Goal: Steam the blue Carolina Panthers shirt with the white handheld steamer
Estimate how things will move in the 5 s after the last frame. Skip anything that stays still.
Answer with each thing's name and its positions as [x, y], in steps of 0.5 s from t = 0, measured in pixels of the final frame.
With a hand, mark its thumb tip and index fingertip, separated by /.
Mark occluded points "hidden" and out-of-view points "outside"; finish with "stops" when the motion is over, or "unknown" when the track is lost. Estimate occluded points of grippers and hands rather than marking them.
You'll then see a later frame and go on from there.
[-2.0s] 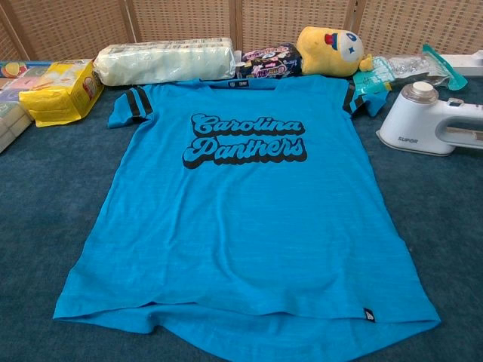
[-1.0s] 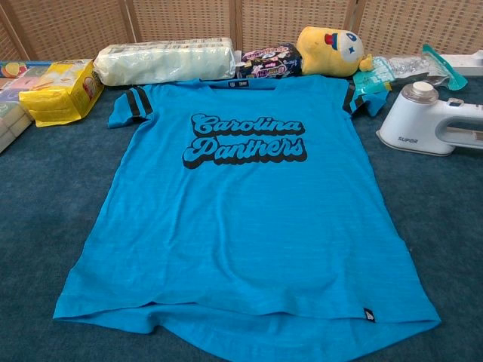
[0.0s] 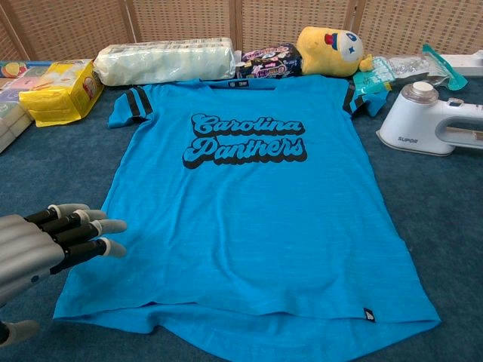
left robot hand: [38, 326]/[125, 253] [74, 316]/[136, 267] [99, 308]/[133, 283] [100, 290]/[115, 281] [107, 267]/[121, 262] [106, 257]/[119, 253] [108, 250]/[119, 247] [110, 243]/[120, 240] [112, 239]/[121, 236] [114, 242]/[122, 239] [115, 243]/[123, 240]
right robot hand: outside outside outside outside outside outside outside [481, 113]/[467, 63] [476, 120]/[459, 68] [460, 127]/[448, 76] [457, 128]/[449, 78]

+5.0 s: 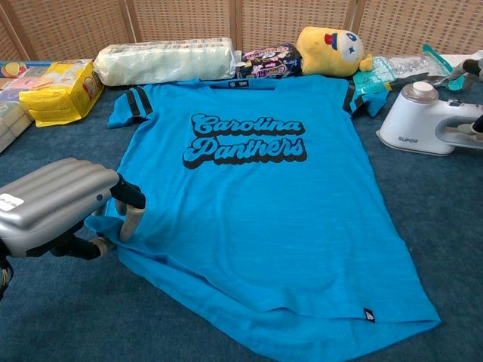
white handheld steamer: [430, 122] [430, 122] [427, 119] [426, 118] [423, 115] [412, 109] [405, 98] [375, 132] [349, 155] [319, 169] [310, 174]
left robot hand: [115, 243]/[123, 240] [116, 245]/[125, 242] [114, 249]/[122, 246] [113, 249]/[122, 246] [110, 247]/[119, 244] [106, 244]/[116, 241] stops
right robot hand: [457, 128]/[449, 78] [454, 128]/[445, 83] [445, 125]/[439, 95] [444, 125]/[439, 92] [439, 119]/[437, 88] [426, 111]/[429, 80] [419, 105]/[422, 72] [389, 137]/[392, 103] [364, 157]/[364, 124] [336, 172]/[335, 139] [326, 176]/[324, 143]

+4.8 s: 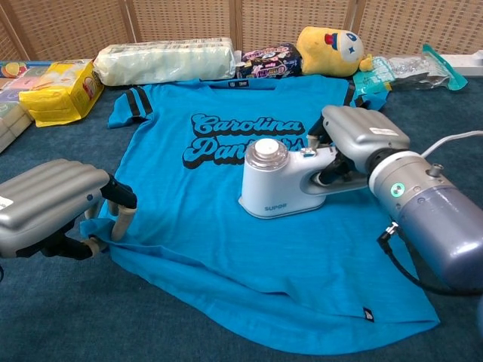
white handheld steamer: [298, 177] [328, 169] [340, 151] [340, 138] [318, 144] [302, 159] [322, 190] [351, 211] [335, 229] [313, 235] [324, 208]
left robot hand: [104, 242]/[114, 239] [103, 241]/[112, 238] [101, 241]/[111, 238] [99, 242]/[109, 239] [99, 244]/[108, 241] [99, 245]/[109, 242] [97, 248]/[106, 244] [95, 248]/[105, 244] [96, 249]/[106, 245] stops
right robot hand: [315, 179]/[312, 147] [343, 170]/[341, 138] [354, 152]/[353, 121] [354, 139]/[354, 109] [332, 146]/[332, 116] [317, 162]/[315, 131] [339, 190]/[331, 157] [371, 209]/[361, 175] [357, 226]/[347, 192] [336, 231]/[326, 196] [343, 204]/[337, 170]

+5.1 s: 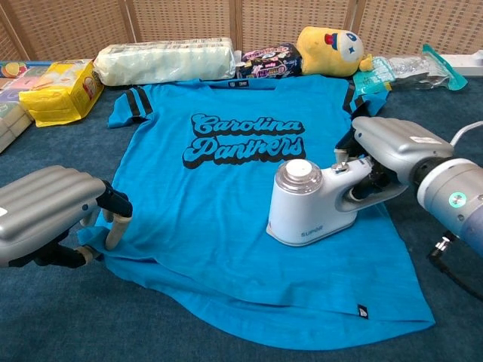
white handheld steamer: [328, 200] [286, 201] [290, 189] [303, 171] [317, 154] [312, 158] [297, 182] [311, 194] [341, 174] [376, 126] [406, 102]
left robot hand: [99, 251]/[109, 248] [98, 249]/[107, 245] [98, 249]/[108, 246] [97, 248]/[108, 245] [96, 248]/[106, 244] [95, 249]/[105, 245] [96, 251]/[106, 247] [95, 250]/[105, 246] [95, 248]/[105, 244] [94, 246]/[105, 242] [91, 245]/[102, 241]
right robot hand: [346, 196]/[341, 162] [304, 202]/[300, 169] [308, 189]/[303, 157] [321, 170]/[317, 140] [333, 155]/[331, 125] [329, 160]/[326, 129] [315, 184]/[310, 152] [328, 193]/[321, 160] [357, 171]/[352, 137] [391, 126]/[394, 93] [422, 105]/[431, 74]

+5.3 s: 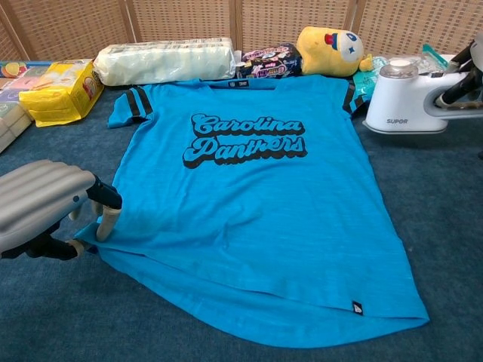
white handheld steamer: [420, 99] [427, 109] [421, 115] [424, 118] [426, 120] [427, 121] [429, 121] stops
left robot hand: [89, 244]/[100, 240] [84, 243]/[95, 239] [80, 242]/[91, 238] [81, 243]/[92, 239] [83, 244]/[93, 239] [85, 244]/[96, 240] [86, 245]/[97, 241] [88, 247]/[99, 242] [88, 247]/[99, 242] [87, 250]/[98, 245] [74, 277]/[93, 260]
right robot hand: [437, 102]/[448, 72] [443, 113]/[453, 81] [438, 120]/[444, 85] [442, 123]/[446, 68] [447, 126]/[443, 67] [449, 127]/[438, 72] [453, 127]/[439, 72] [457, 133]/[446, 76] [457, 132]/[446, 75] [459, 132]/[447, 74] outside

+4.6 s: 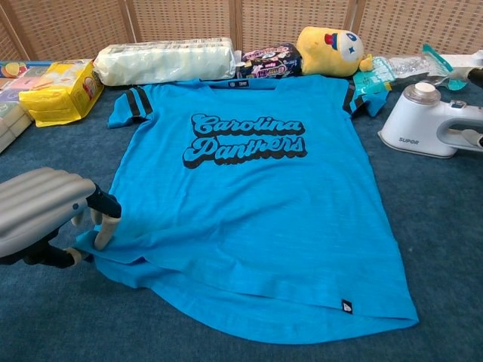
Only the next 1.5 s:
left robot hand: [87, 253]/[98, 248] [71, 282]/[92, 263] [45, 260]/[82, 212] outside

